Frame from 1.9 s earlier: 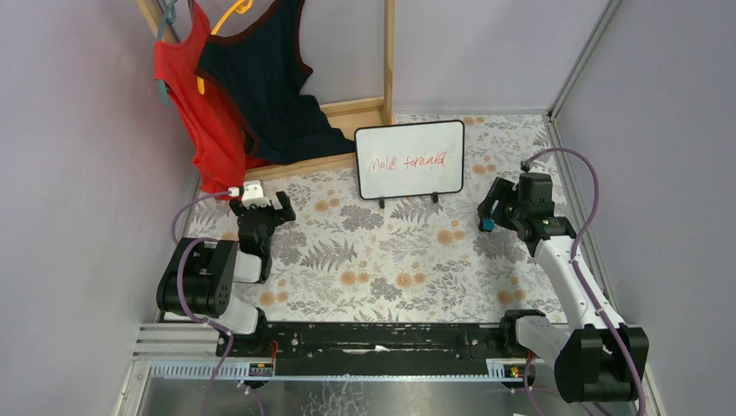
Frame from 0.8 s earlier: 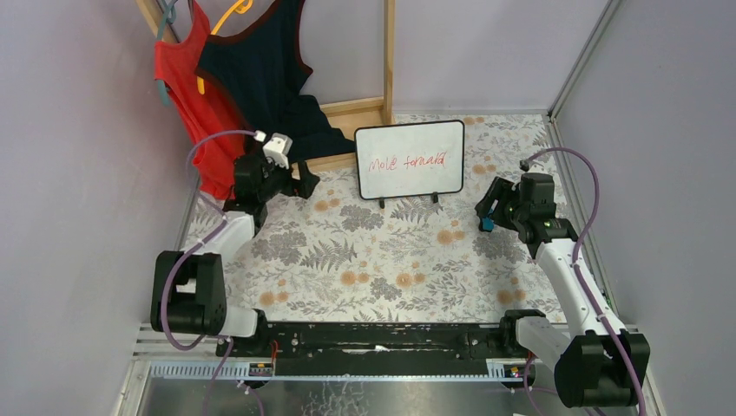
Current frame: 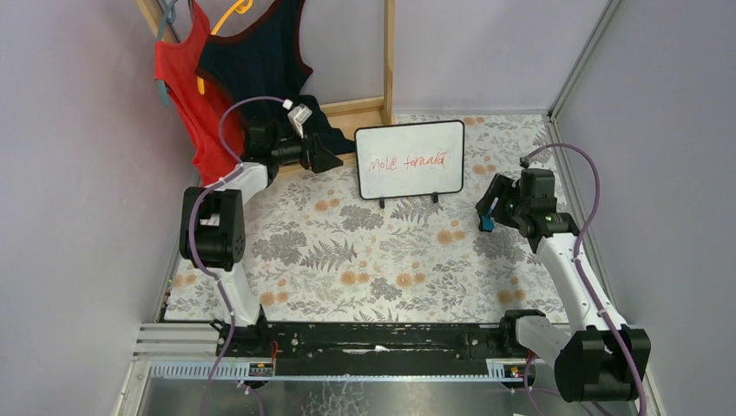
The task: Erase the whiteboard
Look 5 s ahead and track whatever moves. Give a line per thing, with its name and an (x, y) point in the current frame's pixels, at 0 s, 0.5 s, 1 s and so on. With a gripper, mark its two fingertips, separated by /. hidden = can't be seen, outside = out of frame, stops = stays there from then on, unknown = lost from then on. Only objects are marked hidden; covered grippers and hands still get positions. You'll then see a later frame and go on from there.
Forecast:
robot's left gripper: (332, 153)/(342, 161) (345, 136)/(353, 142) (354, 137)/(361, 143) (362, 139)/(368, 145) (366, 141)/(370, 145) stops

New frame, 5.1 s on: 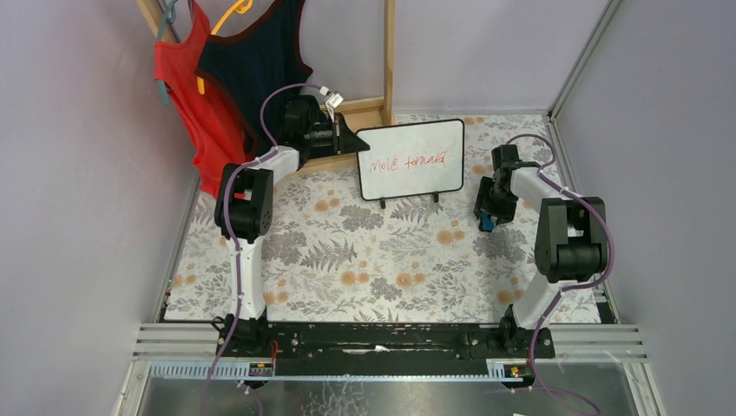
blue eraser: (486, 221) (485, 221) (485, 193) (456, 163) (429, 165) (401, 168) (374, 171) (369, 170) (381, 168) (407, 164) (395, 165)
robot's right gripper: (477, 218)/(496, 223) (481, 220)/(489, 223) (485, 191)/(486, 191) (460, 162)/(460, 162) (417, 159)/(418, 159) (393, 169)/(394, 169) (375, 173)/(375, 173) (367, 170)/(367, 170) (375, 170)/(375, 170) (411, 162)/(411, 162) (401, 161)/(401, 161)

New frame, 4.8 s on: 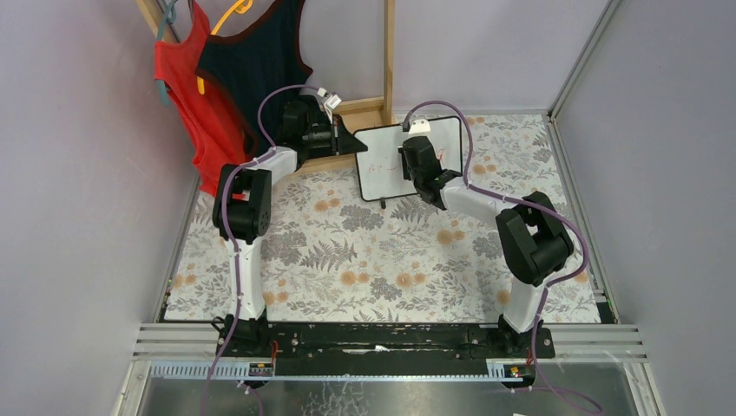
blue eraser: (407, 164) (377, 167) (386, 169) (400, 167) (384, 167) (403, 162) (411, 161) (384, 172) (373, 177) (403, 169) (391, 169)
robot's right gripper: (410, 161)/(410, 161) (379, 164)/(379, 164) (386, 165)/(386, 165) (411, 165)/(411, 165) (384, 163)/(384, 163) (404, 160)/(405, 160) (422, 158)/(422, 158) (378, 176)/(378, 176) (375, 174)/(375, 174) (418, 167)/(418, 167) (397, 165)/(398, 165)

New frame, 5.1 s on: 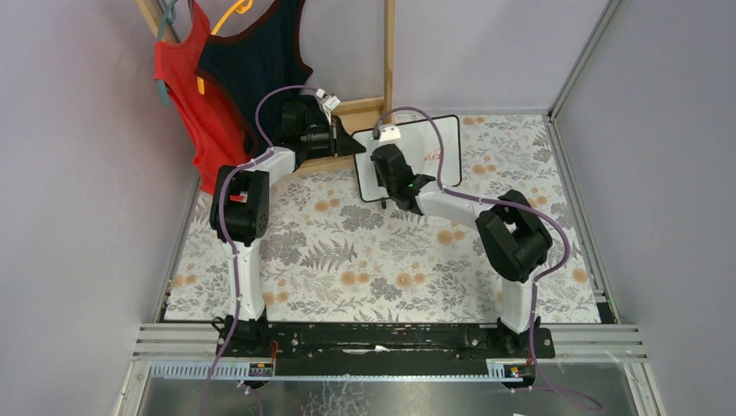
blue eraser: (379, 170) (361, 176) (365, 180) (392, 175) (409, 167) (434, 157) (435, 153) (431, 153) (437, 151) (450, 148) (446, 148)
robot's right gripper: (384, 167)/(384, 167) (362, 173)/(362, 173) (370, 176)/(370, 176) (401, 173)/(401, 173) (409, 169)/(410, 169) (449, 154)/(449, 154) (438, 152)/(438, 152) (432, 154)/(432, 154) (436, 153)/(436, 153) (454, 149)/(454, 149) (447, 150)/(448, 150)

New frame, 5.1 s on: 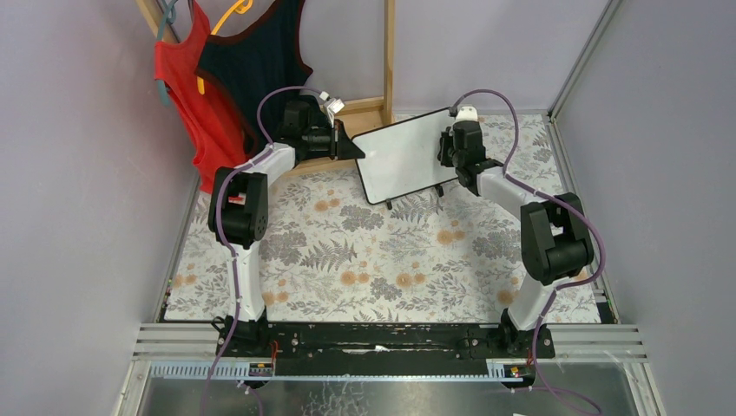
blue eraser: (445, 148) (441, 145) (440, 141) (453, 140) (426, 149) (422, 151) (438, 146) (451, 147) (461, 170) (469, 209) (467, 228)
robot's right gripper: (444, 150)/(444, 150) (421, 148)/(421, 148) (442, 143)/(443, 143) (453, 142)/(454, 142) (425, 150)/(425, 150) (423, 151)/(423, 151) (440, 148)/(440, 148) (453, 149)/(453, 149) (467, 168)/(467, 168) (476, 212)/(476, 212) (466, 233)/(470, 234)

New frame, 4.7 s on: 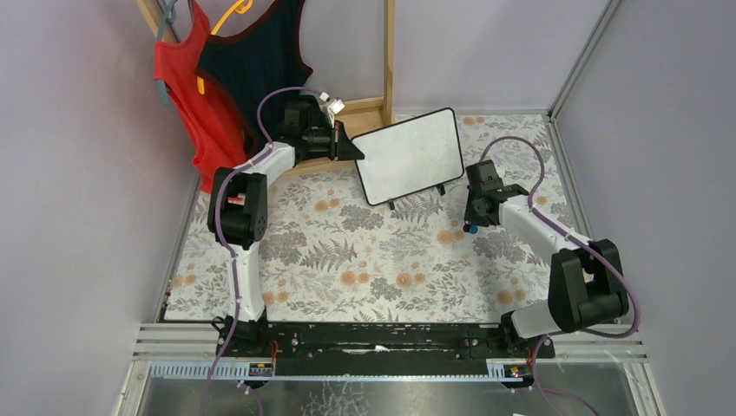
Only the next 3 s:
robot's left gripper: (363, 156)/(363, 156) (363, 156)/(363, 156) (362, 156)/(363, 156) (359, 159)/(362, 160) (356, 154)/(361, 157) (324, 153)/(333, 155) (286, 178)/(308, 180)
robot's right gripper: (473, 222)/(474, 222) (459, 233)/(473, 236) (457, 233)/(475, 237) (458, 231)/(476, 236) (458, 231)/(477, 236) (459, 227)/(480, 231) (459, 220)/(490, 226)

